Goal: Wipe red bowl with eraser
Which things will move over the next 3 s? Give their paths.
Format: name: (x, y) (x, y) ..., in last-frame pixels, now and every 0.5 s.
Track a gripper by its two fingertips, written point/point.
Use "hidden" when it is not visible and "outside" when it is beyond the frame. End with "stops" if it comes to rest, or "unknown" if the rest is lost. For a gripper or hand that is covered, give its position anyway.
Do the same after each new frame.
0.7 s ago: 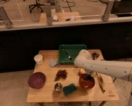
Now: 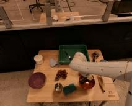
black and white eraser: (83, 81) (86, 85) (88, 83) (87, 80) (86, 78) (85, 82) (85, 85)
robot's right gripper: (91, 79)/(89, 77) (94, 84)/(92, 81) (97, 82)/(95, 79) (96, 77)/(94, 75) (93, 77)/(91, 74) (90, 81)/(88, 78) (93, 83)/(91, 80)

